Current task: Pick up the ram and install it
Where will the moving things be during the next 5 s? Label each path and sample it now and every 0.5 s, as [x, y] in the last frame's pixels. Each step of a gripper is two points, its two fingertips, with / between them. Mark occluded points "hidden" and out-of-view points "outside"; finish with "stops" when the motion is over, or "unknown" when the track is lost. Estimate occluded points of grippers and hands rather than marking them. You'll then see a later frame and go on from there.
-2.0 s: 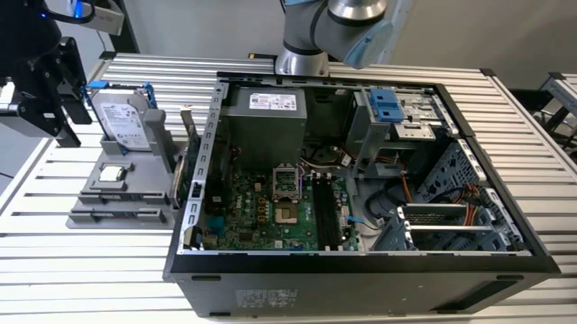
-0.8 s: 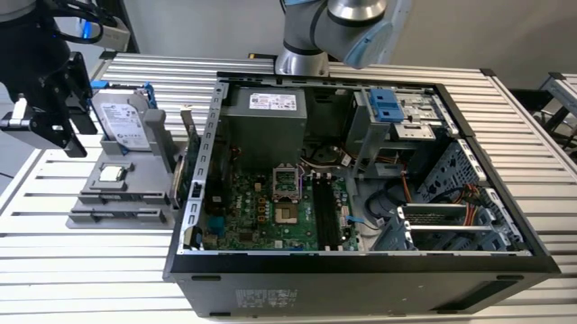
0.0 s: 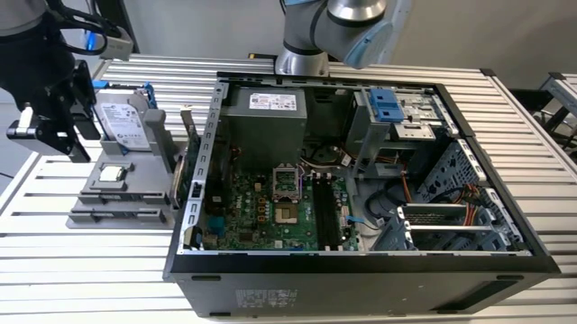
gripper: [94, 121]/[72, 168] [96, 124]/[74, 171] [98, 127]/[76, 175] [99, 133]/[78, 181] [101, 139]/[80, 187] [102, 142]/[82, 190] [104, 146]/[84, 194] [106, 149]/[87, 197] [109, 153]/[90, 200] [111, 156]/[92, 203] [112, 160]/[94, 207]

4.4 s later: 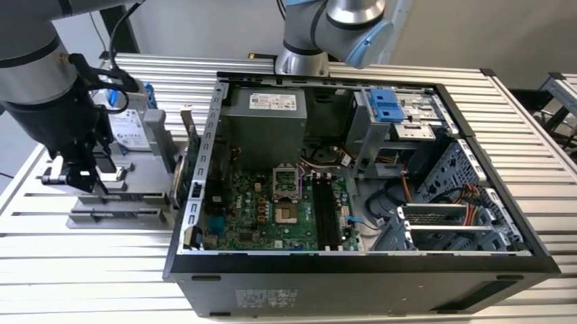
gripper: [110, 156]/[92, 203] [112, 159]/[94, 206] [112, 164]/[94, 212] [112, 170]/[94, 218] [114, 172]/[96, 220] [115, 175]/[98, 223] [117, 177]/[99, 225] [119, 180]/[100, 227] [120, 183]/[101, 230] [122, 186]/[103, 232] [123, 189]/[105, 235]

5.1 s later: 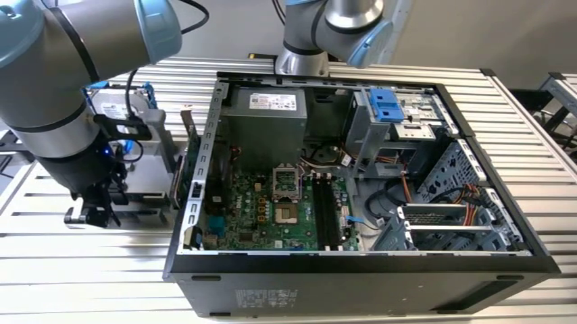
gripper: [123, 189]/[105, 236] [123, 190]/[106, 237] [123, 190]/[107, 236] [124, 187]/[108, 233] [125, 187]/[109, 232] [125, 186]/[110, 232] [125, 186]/[110, 232] [121, 212]/[121, 212] stops

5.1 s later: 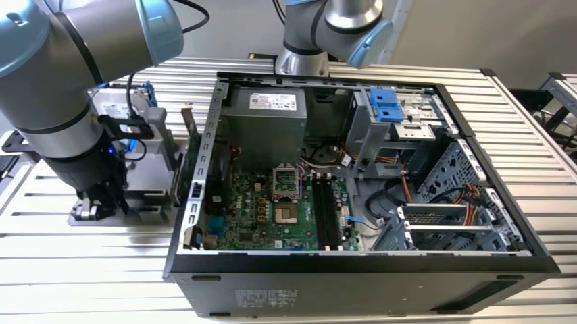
RAM stick: [117, 212] [117, 212] [117, 212] [117, 211] [113, 206] [109, 202] [106, 196] [102, 190] [98, 184] [94, 177] [87, 167]
gripper: [121, 212]/[121, 212] [121, 212]/[121, 212] [121, 212]/[121, 212] [121, 212]/[121, 212] [118, 208]/[118, 208] [116, 204]/[116, 204] [114, 202]/[114, 202] [110, 196]/[110, 196] [104, 187]/[104, 187] [98, 178]/[98, 178] [92, 168]/[92, 168]

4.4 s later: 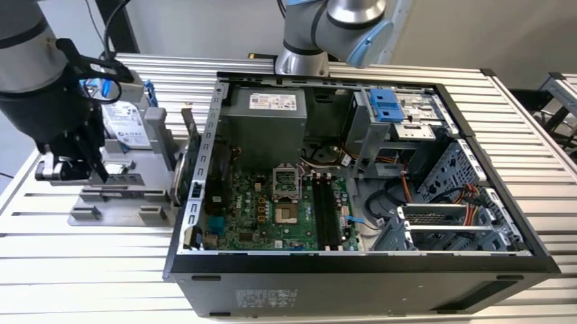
RAM stick: [96, 179] [88, 169] [81, 159] [73, 149] [66, 139] [65, 135] [69, 135] [74, 135] [85, 135] [99, 135] [114, 135]
gripper: [99, 180]/[99, 180] [93, 170]/[93, 170] [86, 159]/[86, 159] [78, 148]/[78, 148] [70, 135]/[70, 135] [69, 133]/[69, 133] [72, 133]/[72, 133] [81, 134]/[81, 134] [93, 134]/[93, 134] [107, 134]/[107, 134] [122, 134]/[122, 134]

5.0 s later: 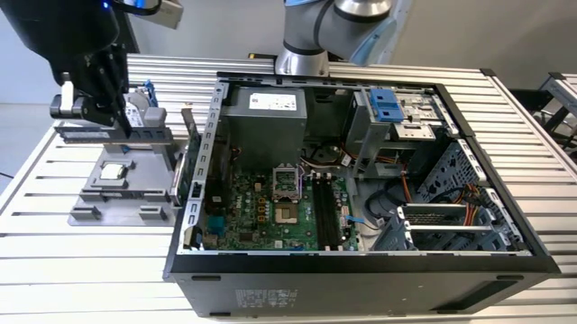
RAM stick: [114, 135] [132, 135] [151, 135] [170, 136] [189, 136] [207, 136] [225, 136] [242, 136] [260, 137] [278, 137] [296, 137]
gripper: [122, 134]/[122, 134] [141, 135]/[141, 135] [160, 135]/[160, 135] [178, 135]/[178, 135] [197, 135]/[197, 135] [215, 136]/[215, 136] [233, 136]/[233, 136] [250, 136]/[250, 136] [268, 137]/[268, 137] [285, 137]/[285, 137] [303, 137]/[303, 137]

